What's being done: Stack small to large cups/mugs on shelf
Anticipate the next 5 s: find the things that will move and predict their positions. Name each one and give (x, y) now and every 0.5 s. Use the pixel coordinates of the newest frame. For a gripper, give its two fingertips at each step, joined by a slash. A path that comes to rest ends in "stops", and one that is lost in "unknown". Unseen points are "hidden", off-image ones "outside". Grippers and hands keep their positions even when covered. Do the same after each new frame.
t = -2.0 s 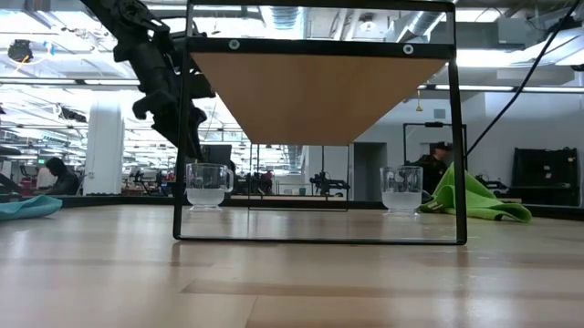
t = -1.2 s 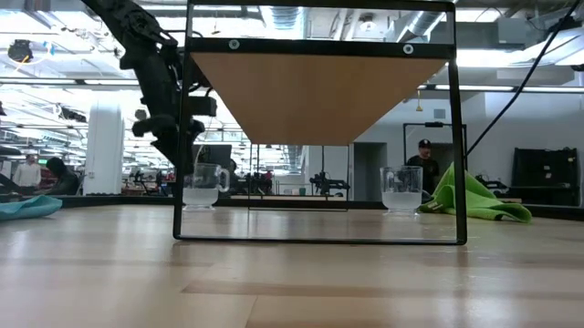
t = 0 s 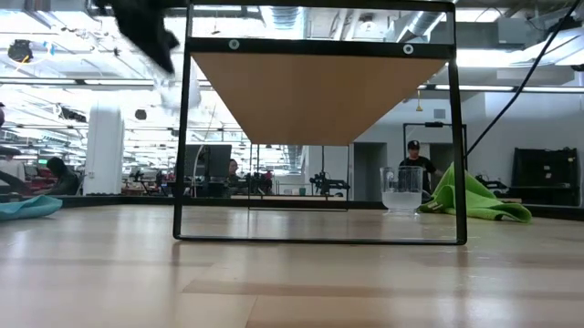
robot's left gripper: (172, 80)/(172, 80) outside outside outside outside outside outside outside outside outside outside

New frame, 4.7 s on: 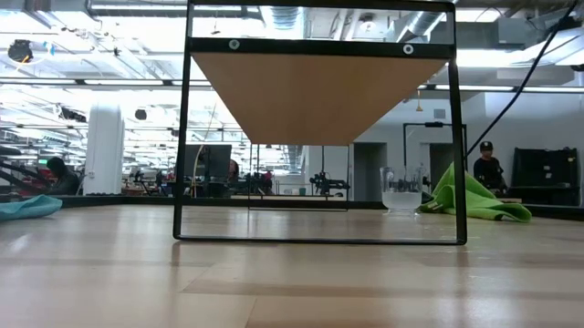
clear glass mug with rounded bottom: hidden hidden hidden hidden hidden hidden hidden (290, 4) (280, 13) (272, 20) (269, 26)
robot's right gripper: outside outside outside outside outside outside outside outside (301, 13)/(304, 18) (294, 27)/(297, 31) (291, 32)/(294, 36)

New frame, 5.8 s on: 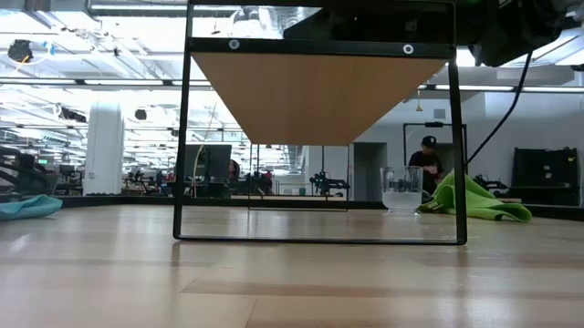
clear glass mug with rounded bottom: (265, 36) (272, 53) stops
robot's left gripper: outside outside outside outside outside outside outside outside (185, 1)/(185, 1) stops
robot's right gripper: (281, 42)/(284, 46) (280, 47)/(284, 54) (281, 35)/(291, 53) outside/(321, 19) outside (402, 55)/(412, 60) (383, 84)/(392, 86) (368, 93)/(376, 95) (368, 81)/(376, 83) (356, 96)/(364, 98) (361, 89)/(369, 91)

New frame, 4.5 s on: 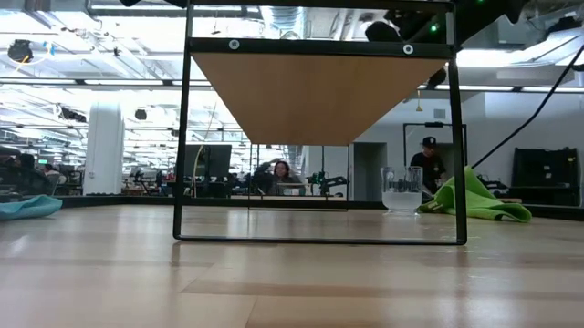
robot's right gripper: (356, 96)/(364, 98) (361, 89)/(369, 91) (363, 69)/(368, 75) (354, 91)/(358, 93) (341, 57)/(344, 62) (312, 44)/(312, 44) (310, 52)/(311, 52) (316, 67)/(317, 67) (313, 70)/(313, 70) (309, 66)/(309, 66) (307, 65)/(307, 65)

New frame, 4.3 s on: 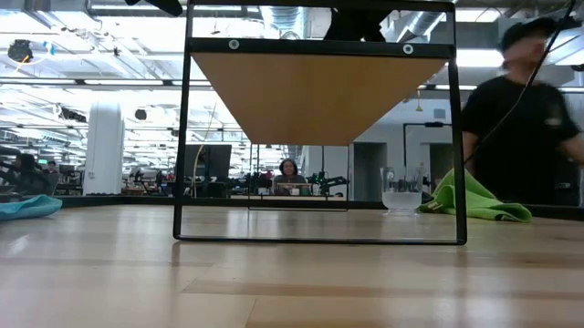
robot's left gripper: (179, 14)/(179, 14) (179, 14)/(179, 14) (179, 14)/(179, 14) (179, 14)/(179, 14) (179, 14)/(179, 14) (181, 14)/(181, 14) (182, 14)/(182, 14) (181, 14)/(181, 14) (189, 4)/(189, 4) (201, 41)/(201, 41) (228, 55)/(228, 55)
robot's right gripper: (311, 66)/(312, 66) (306, 64)/(307, 65) (309, 67)/(309, 67) (306, 65)/(306, 65) (313, 43)/(314, 43) (380, 65)/(380, 65) (368, 87)/(368, 87) (358, 86)/(358, 86) (360, 70)/(360, 70) (362, 50)/(363, 50) (365, 52)/(365, 52)

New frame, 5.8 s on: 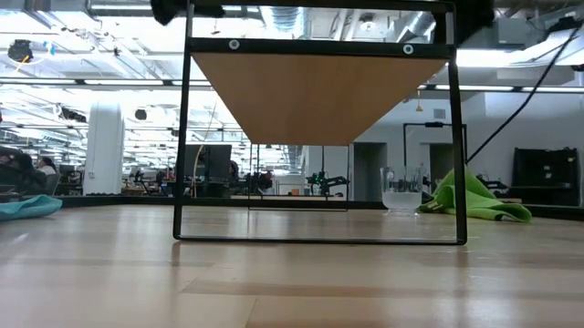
clear glass mug: (401, 190) (401, 190) (403, 189) (405, 188) (406, 187) (416, 83) hidden hidden hidden hidden hidden
robot's left gripper: (222, 22)/(222, 22) outside outside outside outside outside outside stops
robot's right gripper: (418, 70)/(421, 71) (420, 121)/(434, 123) (402, 161)/(415, 163) (404, 178)/(412, 178) (410, 176)/(410, 176) (423, 122)/(423, 122) outside outside outside outside outside

